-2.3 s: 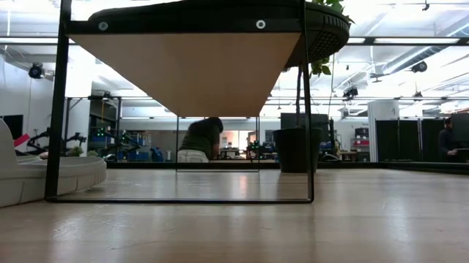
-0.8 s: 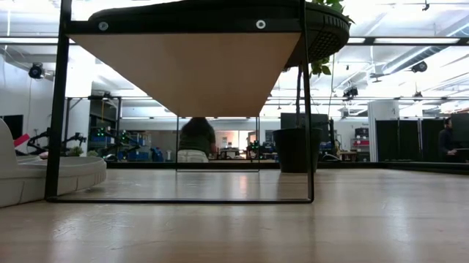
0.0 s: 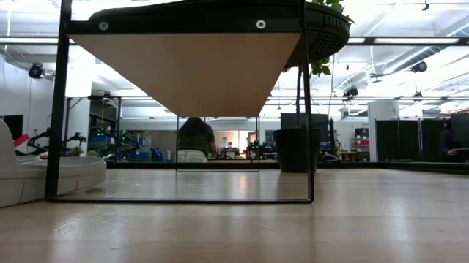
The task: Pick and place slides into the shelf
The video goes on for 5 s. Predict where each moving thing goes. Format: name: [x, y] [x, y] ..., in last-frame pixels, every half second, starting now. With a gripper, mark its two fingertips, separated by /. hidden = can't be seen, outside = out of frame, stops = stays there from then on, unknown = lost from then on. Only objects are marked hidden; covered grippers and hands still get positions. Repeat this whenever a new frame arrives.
black slide sandal: hidden [267, 1] [252, 11] [249, 23] [254, 38] [258, 52] [256, 59] [252, 61] [247, 58] stops
black slide sandal: [219, 26] [219, 26] [219, 26] [219, 26] [219, 26] [219, 26] [217, 25] [213, 25] [206, 23] stops
wooden shelf with black metal frame: [185, 88] [185, 88] [185, 88] [185, 88] [185, 88] [185, 88] [182, 88] [179, 87] [174, 86] stops
robot's right gripper: outside outside outside [299, 26]/[298, 24] [302, 47]/[301, 44] [302, 54]/[300, 51] [298, 63]/[296, 60] [294, 69]/[292, 67] [288, 65]/[287, 62] [290, 68]/[289, 65] [290, 72]/[289, 69]

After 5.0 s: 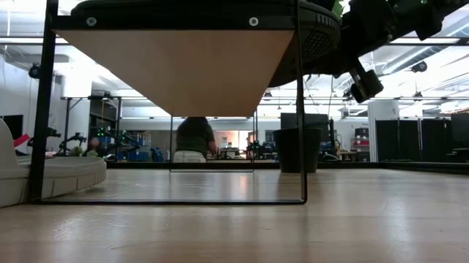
robot's left gripper: outside outside outside outside outside outside outside outside outside [40, 17]/outside outside
robot's right gripper: [290, 72]/[289, 69] [291, 82]/[286, 73] [292, 87]/[284, 73] [298, 86]/[289, 70] [302, 93]/[292, 74] [323, 69]/[317, 52] outside outside outside outside outside

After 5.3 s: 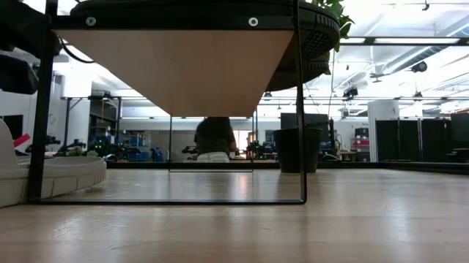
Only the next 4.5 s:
white slide sandal: [29, 162] [29, 162] [29, 162] [29, 162] [26, 161] [18, 156] [11, 145] [14, 108] [17, 72] [20, 41]

